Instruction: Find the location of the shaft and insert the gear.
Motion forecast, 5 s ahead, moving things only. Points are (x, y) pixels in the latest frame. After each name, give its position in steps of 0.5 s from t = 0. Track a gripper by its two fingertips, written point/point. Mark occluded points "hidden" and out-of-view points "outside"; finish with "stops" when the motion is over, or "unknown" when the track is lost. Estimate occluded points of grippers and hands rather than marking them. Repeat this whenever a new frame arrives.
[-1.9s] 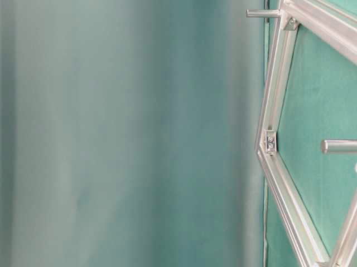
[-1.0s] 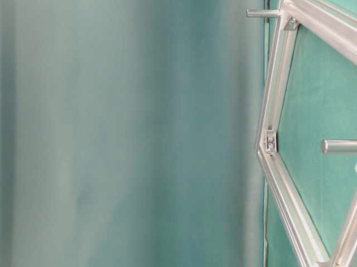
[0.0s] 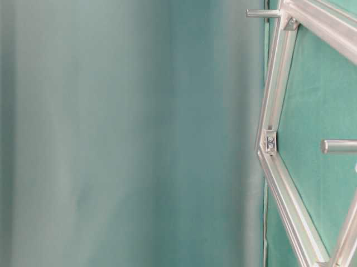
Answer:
large blue gear: hidden hidden hidden hidden hidden hidden hidden hidden (307, 1) (286, 11) (286, 39)

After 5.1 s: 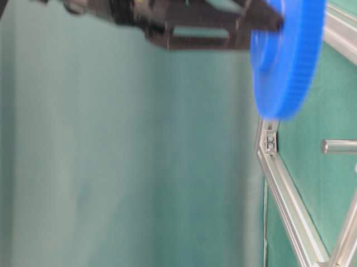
large blue gear: (288, 47) (297, 91) (317, 110) (327, 124) (327, 147) (318, 157) (314, 157) (316, 155) (321, 150) (340, 120) (343, 116)
aluminium frame with steel shafts: (307, 136) (307, 136) (307, 136) (307, 136) (307, 136) (307, 136) (307, 136) (307, 136) (307, 136) (307, 128) (307, 127)
black robot gripper: (282, 23)/(269, 41) (291, 89)/(276, 95) (316, 111)/(298, 113) (332, 123)/(311, 123) (331, 150)/(310, 143) (319, 162)/(300, 152) (313, 162)/(295, 152) (315, 160)/(297, 152) (322, 157)/(302, 150) (353, 120)/(341, 119) (356, 116)/(346, 116)

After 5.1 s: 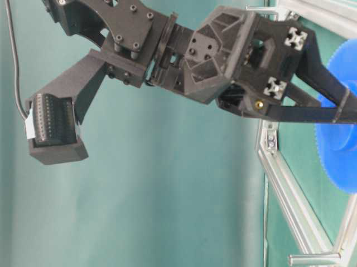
black robot gripper: (356, 116)/(346, 116) (356, 115)/(345, 116) (356, 115)/(339, 116) (347, 116)/(324, 116) (306, 118)/(280, 118) (215, 108)/(194, 113) (180, 81)/(168, 91) (175, 51)/(165, 58) (171, 22)/(163, 25) (170, 16)/(163, 19) (170, 16)/(163, 19)

